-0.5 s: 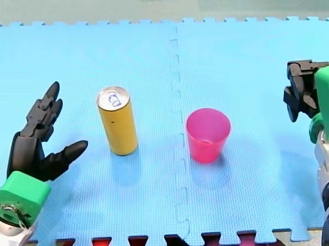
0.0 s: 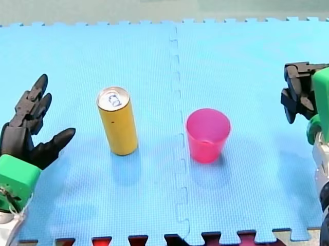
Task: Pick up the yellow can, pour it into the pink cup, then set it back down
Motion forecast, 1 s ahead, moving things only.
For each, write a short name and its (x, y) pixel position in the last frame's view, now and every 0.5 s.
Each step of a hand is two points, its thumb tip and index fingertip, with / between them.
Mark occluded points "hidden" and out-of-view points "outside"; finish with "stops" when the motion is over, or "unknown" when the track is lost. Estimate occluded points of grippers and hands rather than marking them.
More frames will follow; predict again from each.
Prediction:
left robot hand: (74, 130)/(45, 75) (77, 127)/(52, 75) (84, 126)/(60, 76)

